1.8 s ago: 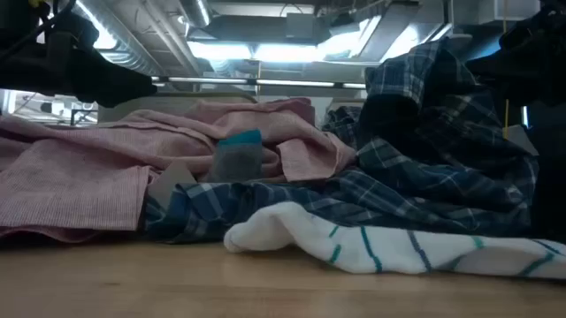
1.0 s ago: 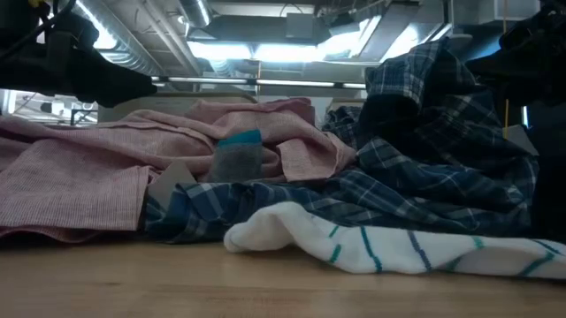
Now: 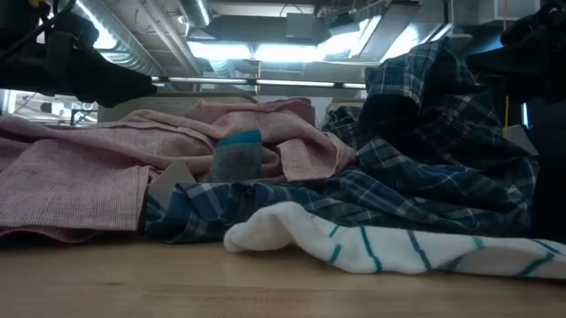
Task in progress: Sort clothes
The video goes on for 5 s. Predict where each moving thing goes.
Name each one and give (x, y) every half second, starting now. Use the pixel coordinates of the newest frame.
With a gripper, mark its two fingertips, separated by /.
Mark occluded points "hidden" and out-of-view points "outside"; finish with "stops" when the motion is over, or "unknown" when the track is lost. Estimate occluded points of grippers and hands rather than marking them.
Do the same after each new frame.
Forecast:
blue plaid shirt: (400, 163) (400, 163) (400, 163) (400, 163) (400, 163) (387, 180) (368, 195) (366, 197) (362, 168) (357, 138) (363, 99)
pink button-up shirt: (159, 166) (159, 166) (159, 166) (159, 166) (159, 166) (159, 167) (159, 167) (162, 168) (163, 164) (165, 160) (172, 164)
gray sock with blue toe: (237, 165) (237, 165) (237, 165) (237, 165) (237, 165) (237, 165) (240, 165) (250, 166) (255, 163) (259, 160) (280, 183)
white sock with teal stripes: (396, 245) (396, 245) (396, 245) (396, 245) (396, 245) (396, 245) (398, 245) (403, 245) (415, 244) (426, 242) (446, 239)
robot's left gripper: (156, 90)/(151, 83) (156, 89)/(152, 74) (156, 63)/(151, 48) (153, 47)/(147, 29) (153, 45)/(147, 28) stops
robot's right gripper: (465, 63)/(440, 86) (458, 42)/(437, 70) (451, 30)/(435, 58) outside/(403, 24) outside/(377, 34) (389, 136)/(374, 140) (380, 222)/(369, 209) (371, 204)/(371, 203) (359, 109)/(359, 108) (332, 13)/(333, 12) outside

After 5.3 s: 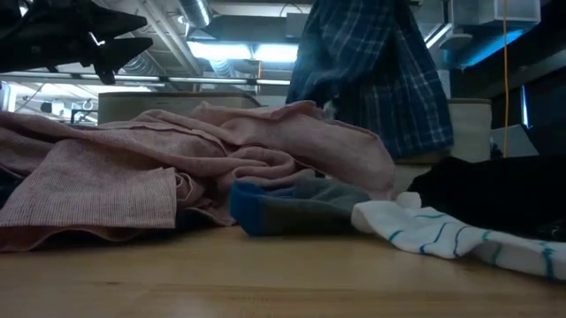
blue plaid shirt: (371, 72) (380, 84) (390, 115) (391, 128) (391, 128) (391, 128) (391, 129) (386, 124) (373, 108) (360, 92) (372, 90)
robot's right gripper: outside outside (373, 76)/(374, 75) (379, 132)/(381, 131) (379, 121)/(386, 114) (347, 61)/(348, 59) (325, 126)/(311, 108) (327, 139)/(318, 127) (314, 121)/(314, 120) (337, 40)/(337, 39) outside

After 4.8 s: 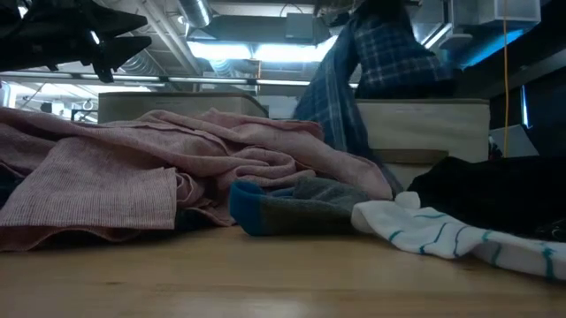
blue plaid shirt: (370, 88) (375, 93) (375, 101) (368, 112) (360, 123) (358, 126) (358, 127) (359, 127) (360, 128) (368, 98) (387, 103)
robot's right gripper: (369, 11)/(369, 11) outside (380, 73)/(381, 72) (387, 136)/(388, 136) (380, 92)/(389, 89) (349, 50)/(349, 52) (343, 112)/(327, 95) (346, 147)/(327, 130) (336, 136)/(335, 135) (330, 49)/(330, 49) (389, 68)/(389, 68)

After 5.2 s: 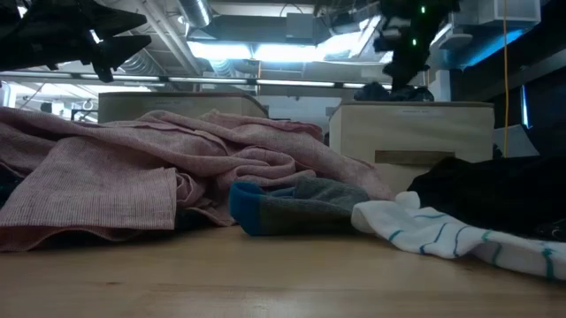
blue plaid shirt: (397, 117) (407, 129) (412, 132) stops
robot's left gripper: (150, 37)/(146, 20) (151, 38)/(146, 21) (151, 41)/(147, 24) (151, 41)/(147, 24) (151, 41)/(147, 24) (151, 40)/(147, 23) (152, 41)/(148, 24) (154, 51)/(151, 35) (153, 46)/(150, 33) (156, 50)/(153, 39) (156, 51)/(153, 39)
robot's right gripper: (392, 96)/(393, 96) (395, 122)/(396, 122) (391, 98)/(401, 92) (364, 37)/(370, 44) (397, 77)/(391, 88) (400, 125)/(391, 131) (312, 119)/(307, 124) (300, 115)/(294, 117) (421, 118)/(415, 122) (467, 93)/(471, 109) (369, 117)/(366, 132)

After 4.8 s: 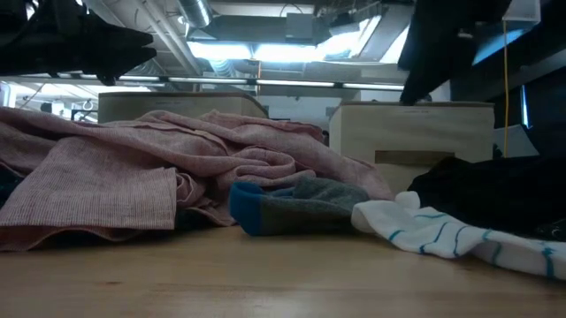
pink button-up shirt: (175, 172) (175, 172) (164, 174) (216, 138) (281, 122) (356, 119) (408, 141) (411, 152) stops
navy patterned shirt: (76, 194) (76, 194) (76, 194) (76, 194) (76, 194) (76, 194) (76, 194) (76, 194) (76, 194) (87, 199) (103, 205)
robot's left gripper: (156, 51)/(153, 40) (156, 51)/(152, 38) (156, 55)/(153, 43) (157, 58)/(154, 46) (157, 58)/(154, 46) (157, 58)/(154, 46) (157, 59)/(154, 48) (168, 75)/(169, 64) (110, 120)/(109, 107) (13, 180)/(6, 175) (120, 184)/(103, 170)
robot's right gripper: (404, 76)/(404, 108) (280, 133)/(286, 123) (247, 182)/(250, 167) (269, 113)/(270, 111) outside outside (451, 107)/(453, 108) (459, 67)/(464, 77) (352, 8)/(351, 28) (232, 91)/(243, 101) (163, 140)/(185, 137)

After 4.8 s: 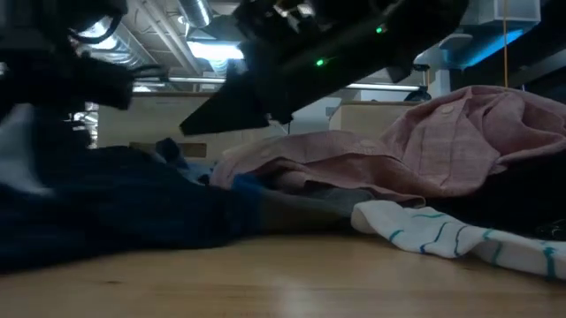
pink button-up shirt: (411, 151) (417, 150) (422, 149) (423, 149) (426, 148) (428, 149) (430, 149) (433, 149) (439, 149) (414, 154) (410, 155)
navy patterned shirt: (96, 202) (113, 209) (129, 212) (143, 201) (162, 184) (176, 161) (188, 139) (225, 143) (262, 122) (356, 82) (397, 91)
gray sock with blue toe: (302, 208) (316, 207) (328, 206) (331, 205) (335, 204) (335, 205) (334, 206) (339, 207) (325, 201) (312, 212) (313, 213)
white sock with teal stripes: (461, 236) (471, 236) (478, 237) stops
blue-gray socks: (182, 174) hidden hidden hidden hidden hidden hidden hidden (187, 168) (194, 180) (186, 192)
robot's left gripper: (68, 193)/(52, 181) (136, 186)/(119, 176) (142, 154)/(120, 141) (156, 80)/(149, 71) (171, 70)/(167, 55) (163, 82)/(160, 71) stops
robot's right gripper: (184, 130)/(202, 129) (144, 184)/(171, 177) (167, 242)/(175, 236) (177, 215)/(178, 214) (191, 144)/(191, 143) (199, 71)/(200, 71) (224, 4)/(225, 5) outside outside outside outside

